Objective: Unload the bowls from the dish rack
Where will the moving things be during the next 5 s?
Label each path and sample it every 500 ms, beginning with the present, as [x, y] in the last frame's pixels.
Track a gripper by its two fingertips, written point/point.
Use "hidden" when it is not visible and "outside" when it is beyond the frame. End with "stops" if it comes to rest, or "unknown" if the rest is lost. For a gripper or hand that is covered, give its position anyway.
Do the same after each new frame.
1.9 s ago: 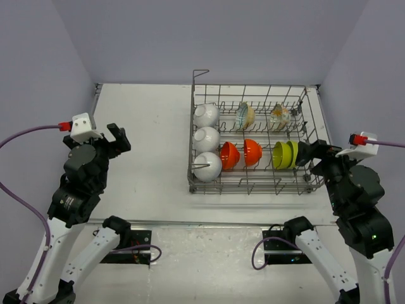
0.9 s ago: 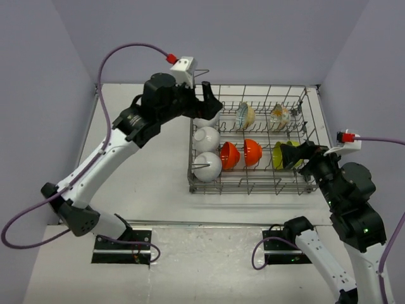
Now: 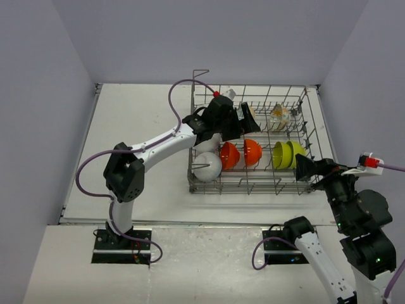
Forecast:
orange bowl: [252, 153] [252, 153] [253, 153] [253, 153] [251, 156] [261, 149] [258, 114] [163, 107] [119, 110] [130, 116] [131, 115]
lime green bowl: [282, 156] [282, 156] [282, 156] [282, 156] [280, 159] [278, 163] stops
lime green bowl: [295, 155] [295, 155] [295, 155] [295, 155] [294, 159] [292, 162] stops
robot's left gripper: [240, 136]/[259, 129] [240, 148]/[257, 142] [252, 149]/[260, 146] [256, 152]/[258, 151] [255, 154]/[257, 153] [264, 146]/[265, 145] [270, 120]/[270, 120] [134, 64]/[134, 63] [129, 105]/[130, 105] [139, 114]/[140, 113] [127, 95]/[148, 87]
robot's right gripper: [299, 153]/[323, 158] [301, 157]/[324, 162] [301, 158]/[325, 163] [299, 160]/[324, 163] [297, 161]/[321, 163] [297, 161]/[321, 163] [293, 157]/[318, 160] [282, 151]/[306, 152] [271, 154]/[294, 152] [270, 157]/[292, 152] [265, 152]/[286, 148]

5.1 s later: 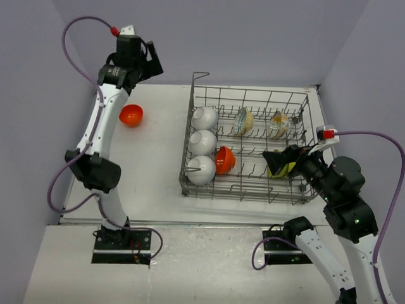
orange bowl: [225, 160] [225, 160] [225, 160] [225, 160] [225, 160] [225, 160] [225, 160] [225, 158] [232, 149] [228, 128] [152, 58]
robot's left gripper: [138, 75]/[161, 67] [227, 123]/[250, 129] [218, 144]/[232, 147] [225, 147]/[234, 148] [224, 154]/[232, 155] [229, 158]/[232, 158] [230, 158]/[232, 158] [229, 158]/[230, 158] [230, 154]/[231, 154] [243, 136]/[243, 137] [158, 50]/[159, 50]
robot's right gripper: [264, 151]/[286, 148] [275, 151]/[296, 150] [272, 153]/[294, 152] stops

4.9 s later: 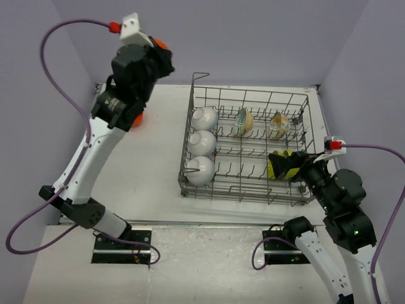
orange bowl: [155, 52] [126, 107] [125, 108] [129, 114] [130, 113] hidden [130, 113] stops
robot's left gripper: [168, 52]/[169, 52] [136, 100]/[136, 100] [135, 104]/[135, 104] [137, 111]/[138, 110] [136, 106]/[155, 104] [171, 76]/[194, 76] [257, 152]/[275, 153] [276, 155]/[286, 155] [280, 161]/[284, 160] stops
robot's right gripper: [270, 154]/[292, 152] [268, 153]/[290, 150] [265, 153]/[286, 150] [263, 154]/[285, 150] [262, 153]/[284, 150] [270, 148]/[292, 148] [314, 149]/[337, 154] [307, 154]/[332, 157] [303, 156]/[327, 157] stops

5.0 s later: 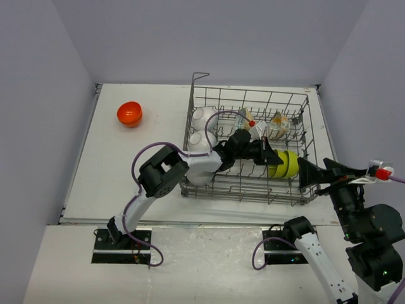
lime green bowl: [278, 164] [278, 167] [280, 166] [280, 166] [280, 166] [281, 166] [281, 165] [283, 163] [288, 153] [302, 122] [264, 63]
robot's left gripper: [283, 163]/[283, 163] [281, 165]/[281, 165] [281, 163]/[282, 163] [281, 163]/[281, 163] [281, 162]/[281, 162] [282, 162]/[282, 162] [282, 162]/[282, 162] [282, 161]/[282, 161] [287, 151]/[287, 151] [297, 127]/[297, 127] [258, 60]/[258, 60]

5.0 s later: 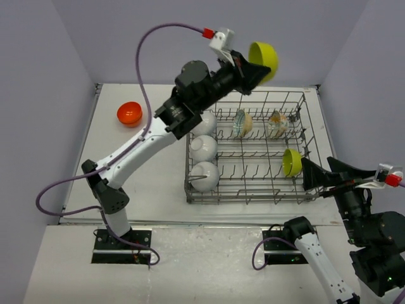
lime green bowl: [263, 62] hidden hidden [153, 136] stops
lime green bowl: [292, 163] [292, 163] [292, 163] [292, 163] [292, 163] [292, 163] [293, 163] [293, 163] [293, 162] [296, 156] [284, 121]
robot's left gripper: [267, 66]/[267, 66] [152, 93]/[152, 93] [162, 135]/[162, 135] [156, 133]/[171, 133] [209, 100]/[235, 103] [277, 153]/[295, 154] [289, 158]/[301, 157] [298, 162]/[299, 162] [296, 163]/[296, 163] [294, 161]/[294, 161] [304, 137]/[304, 137]
robot's right gripper: [304, 156]/[329, 155] [294, 152]/[318, 152] [287, 152]/[311, 151] [285, 152]/[308, 150] [285, 149]/[309, 149] [318, 166]/[341, 163] [311, 169]/[334, 164] [309, 169]/[332, 164] stops

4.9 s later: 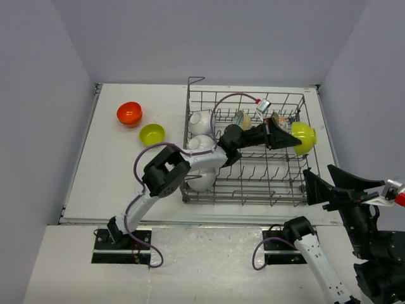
lime green bowl: [304, 138] [227, 70] [190, 78] [165, 106] [147, 129] [149, 134] stops
robot's left gripper: [301, 142]/[301, 142] [272, 70]/[272, 70] [149, 94]/[149, 94] [156, 120]/[156, 120] [161, 131]/[161, 131] [159, 134]/[163, 135] [151, 119]/[167, 120] [193, 96]/[215, 97] [239, 114]/[257, 115] [242, 116]/[250, 117] [248, 123]/[249, 123]
robot's right gripper: [307, 168]/[329, 163] [309, 169]/[332, 164] [294, 158]/[317, 155] [290, 158]/[313, 154] [288, 159]/[310, 154] [287, 160]/[310, 154] [280, 157]/[303, 152] [269, 149]/[291, 148] [282, 153]/[305, 152] [282, 155]/[304, 153] [281, 156]/[303, 154]

